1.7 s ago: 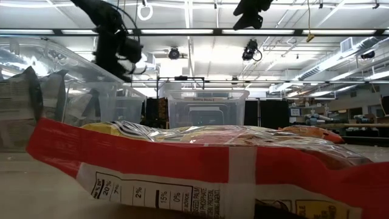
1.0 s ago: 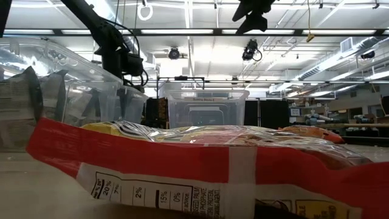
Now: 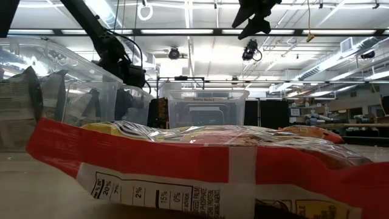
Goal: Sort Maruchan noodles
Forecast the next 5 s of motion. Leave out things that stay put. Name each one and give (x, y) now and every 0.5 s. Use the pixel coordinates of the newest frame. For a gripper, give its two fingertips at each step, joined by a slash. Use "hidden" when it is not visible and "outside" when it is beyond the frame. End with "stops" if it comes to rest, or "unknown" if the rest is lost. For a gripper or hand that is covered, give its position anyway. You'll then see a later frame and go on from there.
red noodle packet: hidden (120, 96) (125, 73) (153, 30) (188, 7) (207, 4) (212, 4) (219, 8) (223, 30) (220, 36) (220, 39)
robot's left gripper: (110, 134)/(115, 134) (109, 103)/(110, 103) (110, 75)/(111, 75) (147, 36)/(148, 35) (183, 1)/(183, 1) (203, 1)/outside (203, 3)/(204, 1) (147, 43)/(156, 36) (101, 96)/(113, 95) (98, 124)/(112, 124) (96, 133)/(105, 134)
robot's right gripper: (232, 27)/(238, 38) (231, 17)/(234, 30) (229, 2)/(232, 17) outside outside outside/(218, 7) (209, 1)/(216, 6) (219, 0)/(226, 5) (223, 30)/(229, 34) (219, 32)/(224, 37) (220, 36)/(225, 40)

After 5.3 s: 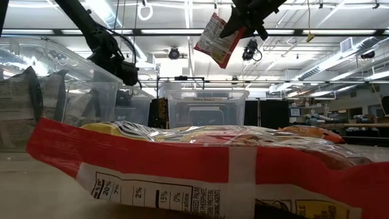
red noodle packet: (219, 40) (221, 44) (223, 49) (221, 47) (218, 44) (219, 44) (219, 44) (220, 45) (220, 45) (219, 45) (209, 43)
red noodle packet: hidden (126, 108) (128, 102) (136, 109) (143, 119) (145, 120) (149, 120) (152, 122) (154, 123) (158, 123) (161, 123)
clear plastic bin: (112, 113) (112, 113) (114, 113) (119, 113) (124, 113) (126, 113) (129, 113) (132, 114) (132, 114) (135, 114) (137, 114)
clear plastic bin with label: (207, 116) (207, 116) (207, 116) (207, 116) (207, 116) (207, 116) (209, 116) (211, 116) (212, 116) (218, 116) (222, 116)
robot's left gripper: (100, 130)/(101, 130) (117, 99)/(117, 99) (127, 89)/(127, 89) (131, 92)/(131, 92) (140, 116)/(140, 116) (144, 121)/(146, 119) (145, 122)/(153, 111) (149, 116)/(157, 102) (142, 122)/(153, 111) (140, 137)/(151, 127) (154, 124)/(162, 113)
robot's right gripper: (221, 37)/(225, 41) (222, 40)/(227, 44) (226, 45)/(230, 49) (223, 42)/(228, 47) (220, 38)/(225, 44) stops

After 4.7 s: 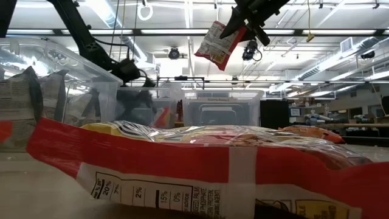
red noodle packet: (219, 45) (201, 41) (184, 38) (185, 37) (192, 38) (197, 39) (196, 42) (187, 42) (162, 49) (135, 74) (131, 103)
robot's left gripper: (151, 127)/(160, 116) (154, 121)/(163, 110) (157, 94)/(163, 82) (156, 39)/(158, 25) (173, 27)/(176, 9) (195, 41)/(201, 19) (190, 48)/(197, 32) (191, 42)/(193, 36) (159, 46)/(163, 42) (134, 74)/(139, 70) (128, 101)/(134, 99)
robot's right gripper: (220, 38)/(225, 44) (213, 35)/(217, 42) (180, 30)/(185, 37) (193, 33)/(199, 36) (204, 40)/(209, 37) (200, 44)/(204, 39) (196, 47)/(199, 42) (194, 45)/(200, 39) (217, 23)/(226, 32) (238, 17)/(244, 26) (252, 12)/(255, 23)

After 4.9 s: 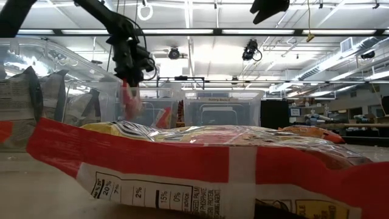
red noodle packet: (131, 100) (129, 111) (129, 120) (132, 124) (146, 116) (157, 123) (156, 124) stops
clear plastic bin: (137, 114) (137, 114) (137, 114) (139, 114) (139, 114) (144, 113) stops
robot's left gripper: (129, 97)/(134, 95) (119, 109)/(124, 109) (118, 109)/(127, 109) (126, 120)/(130, 120) (149, 105)/(149, 105) (162, 114)/(162, 114) (158, 113)/(164, 109) (153, 91)/(161, 84) (153, 48)/(156, 39) outside outside
robot's right gripper: (252, 12)/(254, 23) (252, 12)/(255, 23) (251, 13)/(255, 24) (256, 16)/(260, 27) (260, 17)/(263, 28) (268, 15)/(272, 28) (263, 28)/(272, 36) (286, 75)/(299, 76) (282, 65)/(281, 71) (273, 34)/(254, 47) outside

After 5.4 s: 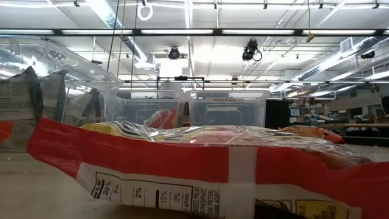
red noodle packet: (213, 169) (213, 169) (213, 169) (222, 171) (224, 161) (199, 104) (174, 61) (150, 51) (132, 85) (127, 113) (126, 121)
robot's left gripper: outside outside (96, 67)/(145, 19) (118, 134)/(170, 98) (142, 160)/(180, 138) (200, 74)/(201, 73) (163, 33)/(163, 33) (142, 35)/(142, 35) (127, 75)/(127, 75) (124, 99)/(124, 99) (122, 105)/(123, 105)

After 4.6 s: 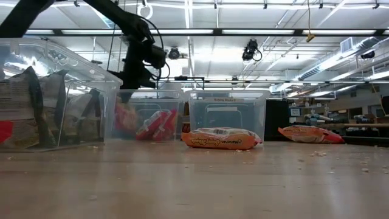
red noodle packet: (4, 131) (4, 131) (4, 131) (4, 131) (4, 131) (4, 131) (4, 131) (4, 131) (4, 131) (8, 133) (19, 138)
robot's left gripper: (125, 103)/(125, 103) (120, 104)/(121, 105) (119, 80)/(122, 80) outside outside outside outside outside outside outside outside

